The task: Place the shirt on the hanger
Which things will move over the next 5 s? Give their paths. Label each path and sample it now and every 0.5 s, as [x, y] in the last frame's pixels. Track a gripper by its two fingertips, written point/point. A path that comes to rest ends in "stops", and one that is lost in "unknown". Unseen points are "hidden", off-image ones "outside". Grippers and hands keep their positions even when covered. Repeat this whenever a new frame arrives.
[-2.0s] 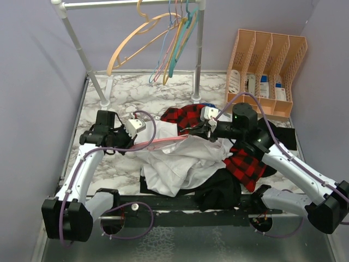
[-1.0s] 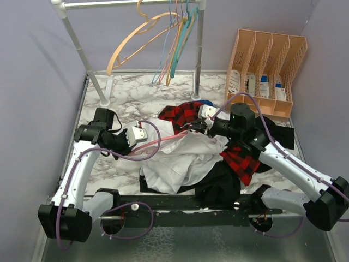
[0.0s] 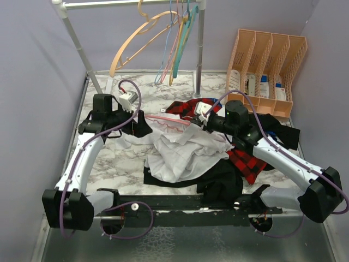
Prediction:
pink hanger: [184, 126] [184, 127] [184, 128] [181, 133] [178, 138] [176, 144] [176, 146] [176, 147] [176, 147] [176, 145] [178, 143]
wide peach hanger: [145, 38] [145, 38] [146, 37] [148, 36] [151, 35] [150, 36] [150, 36] [149, 37] [149, 37] [152, 38] [155, 40]
robot's left gripper: [139, 124]/[152, 130] [139, 121]/[153, 121] [143, 114]/[152, 112] [149, 116]/[157, 114] [153, 118]/[161, 116] [153, 117]/[161, 116] [152, 116]/[160, 115] [152, 115]/[160, 114] [152, 115]/[160, 114] [152, 114]/[160, 114] [144, 107]/[153, 112]
robot's right gripper: [192, 119]/[192, 118] [192, 120]/[192, 119] [192, 121]/[192, 120] [191, 121]/[192, 120] [192, 128]/[197, 115] [191, 147]/[190, 129] [185, 157]/[184, 147] [182, 157]/[181, 145] [179, 156]/[178, 147] [178, 152]/[178, 148] [185, 146]/[185, 144]

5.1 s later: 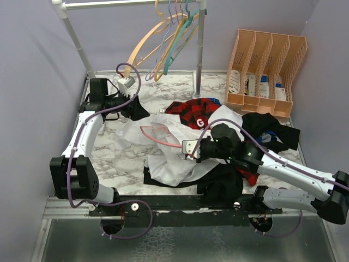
pink hanger: [178, 143] [181, 147] [184, 150] [185, 151] [186, 153] [188, 153] [189, 153] [190, 152] [191, 151] [193, 147] [195, 143]
wide peach hanger: [155, 40] [159, 39] [162, 38] [162, 42] [161, 44] [162, 44] [162, 44] [164, 43] [166, 43] [168, 42] [169, 41]
robot's left gripper: [141, 108]/[149, 114] [142, 125]/[145, 126] [154, 130]/[159, 133] [152, 129]/[159, 135] [152, 134]/[157, 141] [149, 127]/[156, 139] [148, 131]/[155, 142] [152, 131]/[159, 142] [155, 134]/[161, 143] [160, 132]/[165, 139] [144, 117]/[146, 120]
robot's right gripper: [188, 146]/[188, 144] [193, 153]/[193, 150] [193, 154]/[193, 152] [194, 154]/[194, 152] [194, 155]/[194, 153] [195, 155]/[195, 152] [195, 154]/[196, 152] [196, 154]/[196, 151] [196, 154]/[196, 152] [197, 152]/[198, 150] [197, 145]/[198, 143]

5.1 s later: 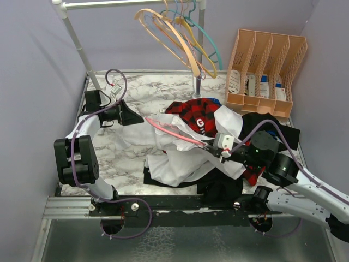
pink hanger: [195, 142] [198, 137] [196, 133] [196, 133] [195, 134] [195, 137] [196, 139] [198, 141] [198, 141] [194, 135] [190, 132]
robot's left gripper: [143, 118]/[144, 120] [154, 122]/[157, 126] [154, 118]/[157, 123] [159, 116]/[163, 119] [160, 121]/[163, 123] [162, 124]/[162, 124] [158, 119]/[158, 119] [158, 120]/[158, 120] [155, 114]/[155, 114] [150, 111]/[151, 111] [150, 103]/[150, 103]
robot's right gripper: [199, 144]/[200, 142] [198, 138]/[199, 136] [200, 135]/[201, 132] [198, 134]/[199, 132] [198, 134]/[199, 132] [197, 135]/[199, 132] [203, 142]/[204, 140] [205, 145]/[206, 143] [204, 143]/[205, 141] [198, 139]/[199, 136] [191, 135]/[192, 132]

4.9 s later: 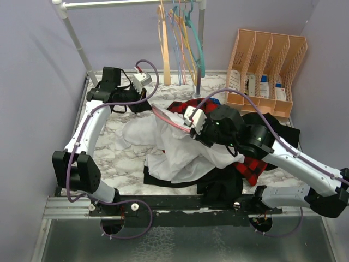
pink hanger: [190, 132] [188, 132] [185, 131] [185, 131] [186, 130] [183, 118] [180, 111] [184, 122] [194, 137] [195, 143] [194, 147]
white shirt: [179, 146] [178, 145] [177, 144] [179, 145] [180, 145] [184, 142] [188, 141] [188, 143] [187, 146] [187, 148] [187, 149]
robot's left gripper: [152, 108]/[153, 108] [146, 100]/[146, 100] [144, 108]/[144, 109] [145, 106]/[145, 106] [153, 120]/[153, 120] [154, 124]/[154, 124] [170, 135]/[170, 135] [156, 128]/[159, 132] [159, 115]/[163, 121] [156, 113]/[161, 119] [155, 109]/[160, 116]
robot's right gripper: [193, 134]/[194, 132] [195, 138]/[197, 136] [196, 136]/[198, 134] [199, 137]/[200, 134] [207, 136]/[209, 134] [206, 132]/[208, 129] [202, 122]/[204, 121] [203, 126]/[205, 125] [201, 145]/[202, 143] [200, 148]/[202, 147] [199, 152]/[200, 150]

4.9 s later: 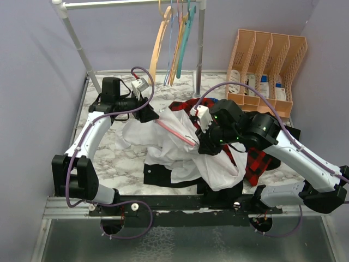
pink hanger: [194, 146] [196, 149] [199, 151] [203, 147] [206, 144] [207, 144] [206, 144] [204, 145] [204, 145] [206, 146] [208, 146]
robot's left gripper: [155, 110]/[160, 116] [155, 111]/[159, 117] [135, 94]/[142, 96] [141, 98]/[145, 97] [153, 120]/[158, 116] [161, 124]/[165, 124] [162, 106]/[162, 121] [168, 105]/[166, 118] [171, 110]/[171, 112] [171, 107]/[170, 114] [160, 96]/[165, 107]
robot's right gripper: [199, 151]/[200, 149] [200, 152]/[201, 150] [208, 157]/[209, 155] [213, 155]/[214, 153] [218, 154]/[219, 152] [217, 154]/[218, 152] [216, 154]/[217, 152] [213, 154]/[214, 152] [211, 155]/[212, 153] [212, 153]/[214, 151] [218, 155]/[219, 153]

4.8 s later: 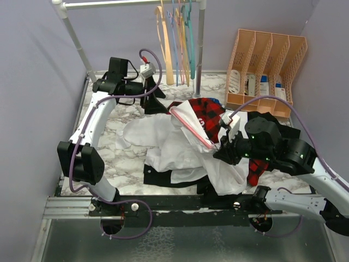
pink hanger: [207, 146] [208, 147] [200, 149] [196, 149] [196, 148] [194, 143] [191, 138] [190, 142] [190, 147] [189, 147] [189, 141]
white shirt: [190, 149] [189, 149] [186, 149] [185, 149] [185, 149] [183, 148] [181, 147] [183, 148] [185, 148] stops
robot's left gripper: [166, 97]/[168, 110] [161, 95]/[165, 100] [153, 118]/[160, 124] [162, 122]/[167, 126] [167, 126]/[167, 126] [160, 115]/[160, 115] [164, 117]/[164, 117] [161, 126]/[161, 126] [159, 144]/[159, 144] [158, 147]/[158, 147] [161, 149]/[161, 149]
robot's right gripper: [214, 154]/[215, 152] [213, 154]/[214, 151] [207, 155]/[207, 152] [204, 154]/[205, 151] [204, 153]/[205, 151] [208, 142]/[209, 140] [206, 143]/[207, 141] [201, 145]/[202, 143] [198, 158]/[199, 157] [195, 151]/[203, 145] [187, 137]/[200, 124]

